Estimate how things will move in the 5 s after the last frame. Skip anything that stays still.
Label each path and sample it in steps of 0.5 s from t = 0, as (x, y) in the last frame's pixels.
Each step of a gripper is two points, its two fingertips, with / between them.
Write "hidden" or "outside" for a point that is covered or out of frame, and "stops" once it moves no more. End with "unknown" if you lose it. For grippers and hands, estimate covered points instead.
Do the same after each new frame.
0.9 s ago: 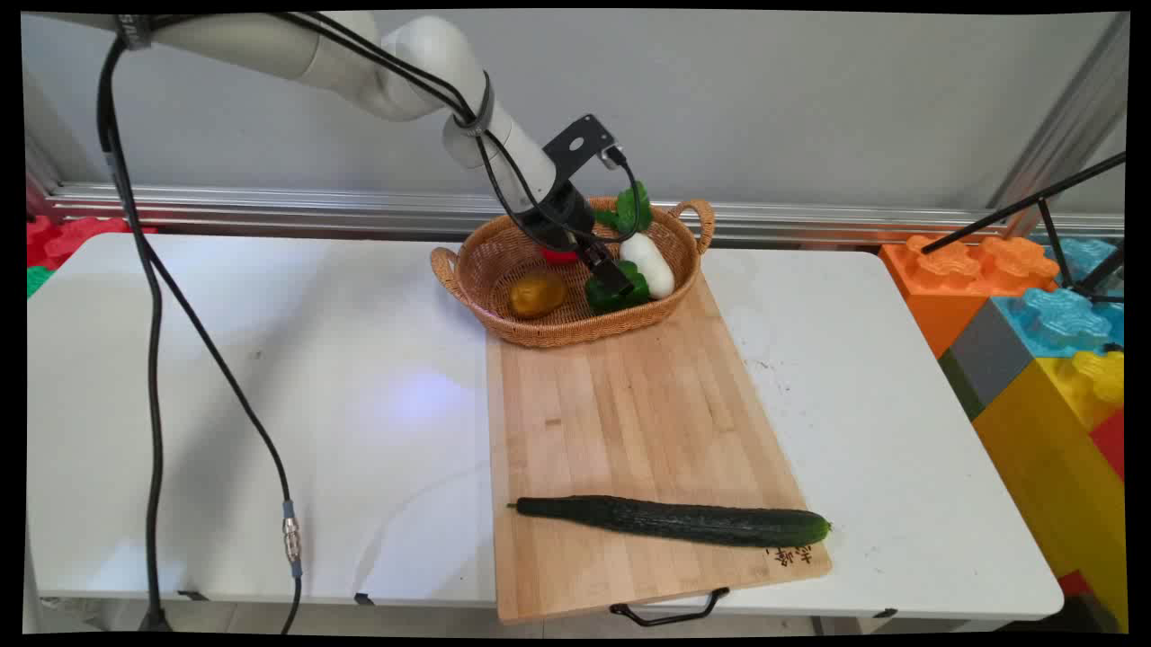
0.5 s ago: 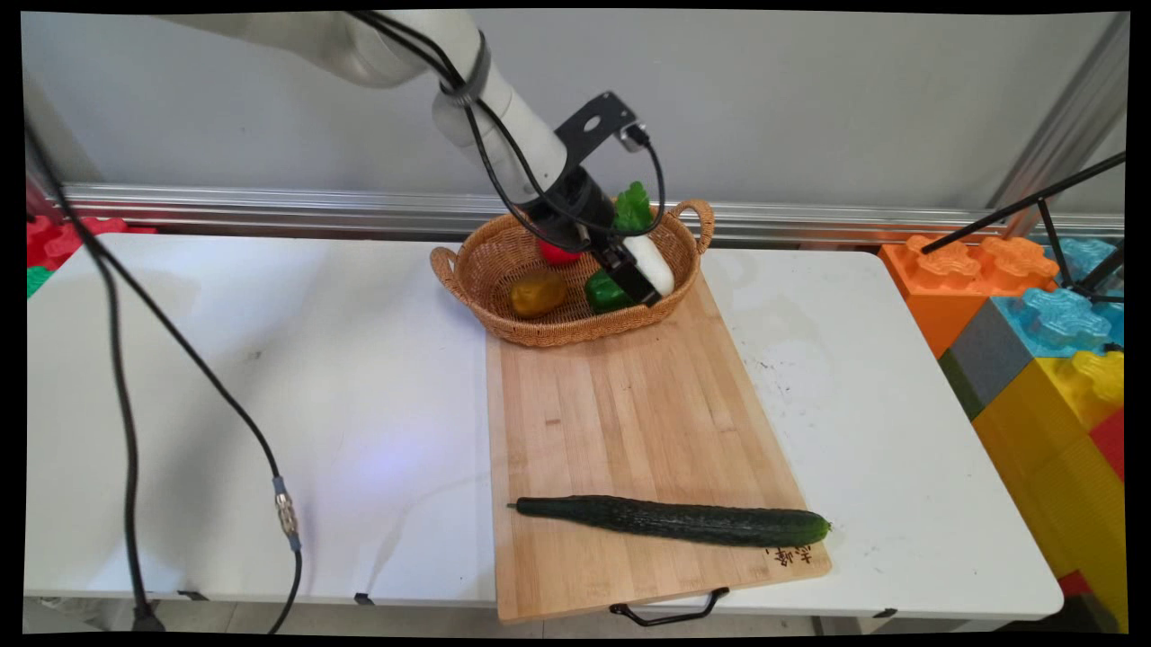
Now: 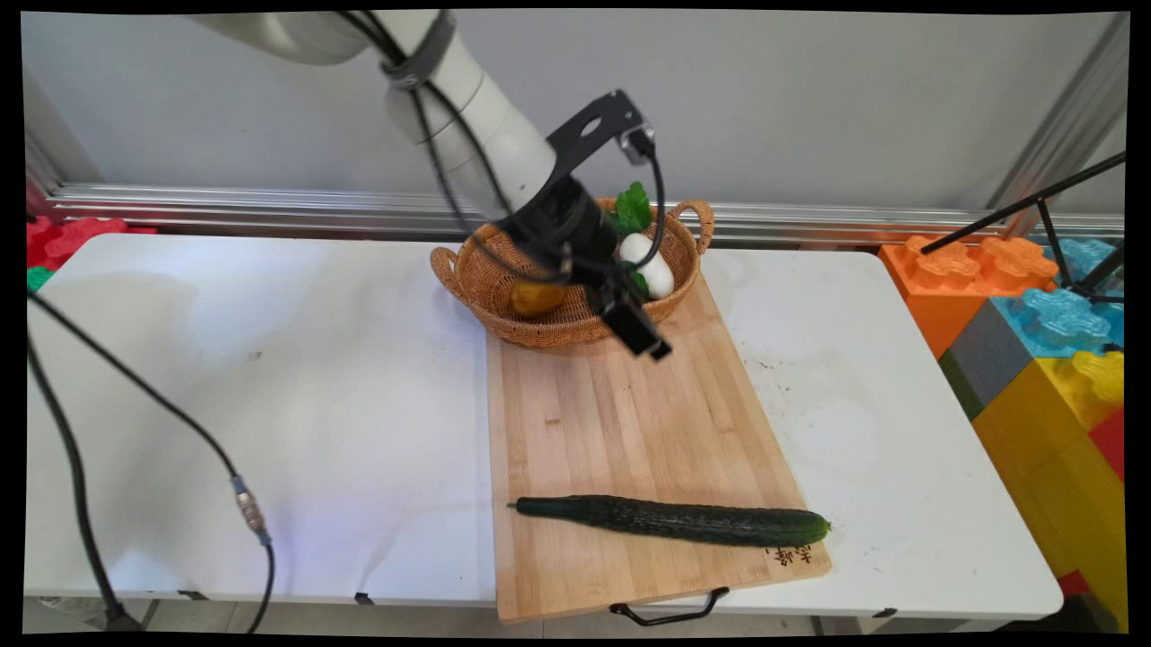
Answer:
long dark green cucumber: (671, 521) (671, 521) (671, 521) (670, 520) (667, 514) (655, 497) (649, 473) (648, 402) (625, 296) (613, 240) (624, 235)
black robot gripper: (642, 350)/(664, 354) (622, 470)/(650, 468) (624, 540)/(647, 529) (621, 564)/(643, 544) (610, 542)/(636, 508) (589, 520)/(617, 486) (579, 492)/(608, 460) (586, 415)/(611, 391) (582, 304)/(599, 286) (579, 245)/(594, 231) (588, 241)/(602, 226)

